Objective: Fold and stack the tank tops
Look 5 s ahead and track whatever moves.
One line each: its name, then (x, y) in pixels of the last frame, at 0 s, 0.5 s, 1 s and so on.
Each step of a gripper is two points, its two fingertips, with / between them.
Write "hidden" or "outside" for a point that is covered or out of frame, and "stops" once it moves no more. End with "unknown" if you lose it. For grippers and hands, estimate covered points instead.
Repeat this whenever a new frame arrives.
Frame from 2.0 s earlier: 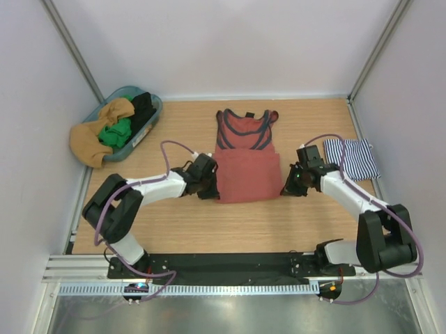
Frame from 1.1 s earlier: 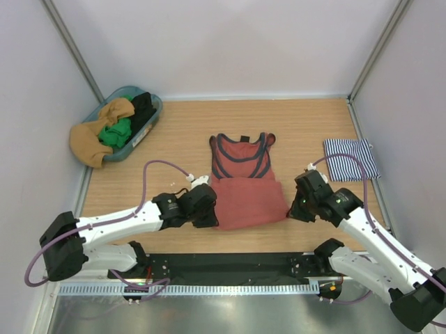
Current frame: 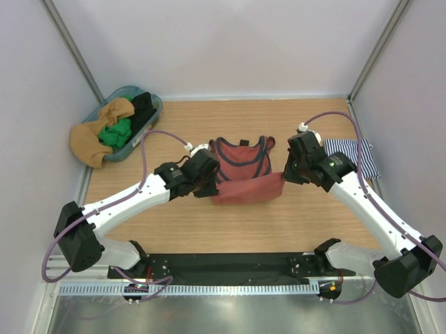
red tank top with dark trim: (245, 173) (246, 167) (244, 159) (243, 154) (242, 150) stops
robot's left gripper: (216, 191)/(216, 191) (216, 166)/(216, 166) (216, 141)/(216, 141) (214, 127)/(224, 121) (208, 130)/(223, 123) (233, 125)/(236, 124) (217, 124)/(225, 117) (214, 130)/(226, 124) (231, 150)/(240, 146) (229, 160)/(237, 157) (222, 156)/(232, 152)
robot's right gripper: (285, 176)/(285, 176) (284, 159)/(284, 159) (280, 139)/(280, 139) (270, 128)/(283, 137) (275, 129)/(290, 138) (265, 140)/(266, 140) (268, 147)/(268, 147) (262, 135)/(262, 136) (238, 134)/(239, 134) (236, 133)/(236, 133) (244, 132)/(245, 133)

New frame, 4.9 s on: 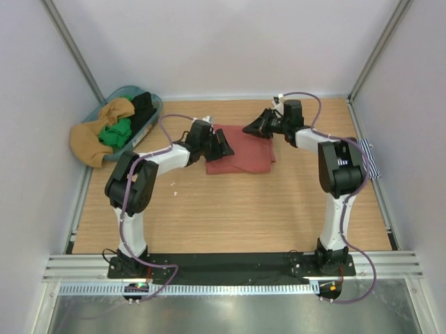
navy and white striped tank top: (351, 159) (351, 159) (351, 159) (351, 159) (351, 159) (351, 159) (351, 159) (351, 159) (350, 159) (335, 163) (305, 173)
robot's left gripper: (223, 157)/(233, 153) (219, 165)/(228, 161) (209, 166)/(224, 159) (202, 152)/(220, 146) (203, 153)/(215, 149) (206, 156)/(221, 150) (203, 151)/(220, 145) (206, 153)/(223, 148) (206, 153)/(222, 148) (208, 154)/(224, 149) (216, 155)/(233, 152)
robot's right gripper: (243, 131)/(243, 132) (249, 167)/(250, 168) (258, 155)/(265, 162) (268, 145)/(284, 152) (265, 148)/(274, 150) (274, 147)/(292, 152) (322, 142)/(340, 152) (324, 142)/(337, 148) (326, 138)/(333, 141) (313, 157)/(313, 157) (276, 186)/(293, 188)

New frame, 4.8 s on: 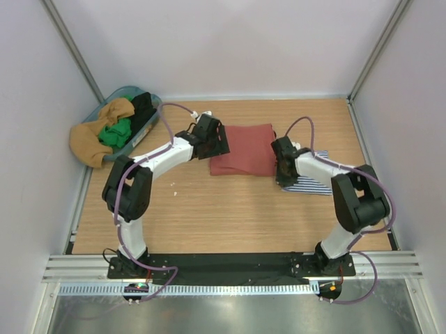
navy and white striped tank top: (305, 173) (305, 173) (305, 173) (305, 173) (305, 173) (304, 169) (302, 157) (280, 132) (259, 116) (247, 117) (244, 117)
robot's left gripper: (212, 155)/(228, 151) (242, 164)/(260, 161) (273, 184)/(292, 180) (279, 182)/(291, 178) (288, 178)/(288, 178) (288, 170)/(288, 170) (287, 158)/(287, 158) (264, 128)/(265, 128) (241, 113)/(241, 113) (228, 116)/(228, 116) (227, 111)/(227, 111)
robot's right gripper: (283, 185)/(285, 185) (301, 152)/(317, 159) (318, 166)/(333, 179) (316, 164)/(324, 173) (318, 170)/(319, 171) (319, 170)/(320, 171) (320, 156)/(321, 157) (301, 132)/(302, 132) (277, 113)/(278, 113) (262, 117)/(262, 117) (261, 114)/(262, 115)

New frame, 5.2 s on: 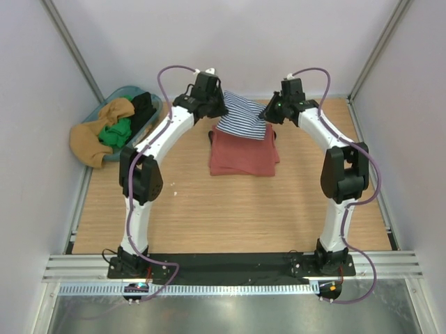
red tank top with dark trim: (244, 150) (244, 155) (244, 155) (244, 155) (244, 155) (244, 155) (246, 155) (249, 154) (304, 154) (334, 161) (336, 162)
navy and white striped tank top: (243, 115) (241, 149) (243, 149) (243, 151) (243, 151) (243, 151) (245, 151) (248, 150) (307, 149) (338, 156) (340, 157)
robot's left gripper: (228, 112)/(228, 112) (224, 155)/(224, 155) (226, 151)/(226, 151) (213, 160)/(222, 156) (201, 148)/(221, 143) (200, 154)/(222, 149) (202, 151)/(223, 146) (203, 150)/(224, 145) (206, 148)/(226, 143) (209, 149)/(229, 144) (210, 149)/(230, 145)
robot's right gripper: (261, 118)/(262, 118) (260, 151)/(261, 151) (262, 145)/(263, 145) (260, 147)/(266, 150) (264, 136)/(280, 142) (280, 139)/(293, 146) (271, 151)/(281, 157) (272, 151)/(272, 151) (335, 161)/(335, 161) (359, 180)/(359, 188) (378, 158)/(384, 181)

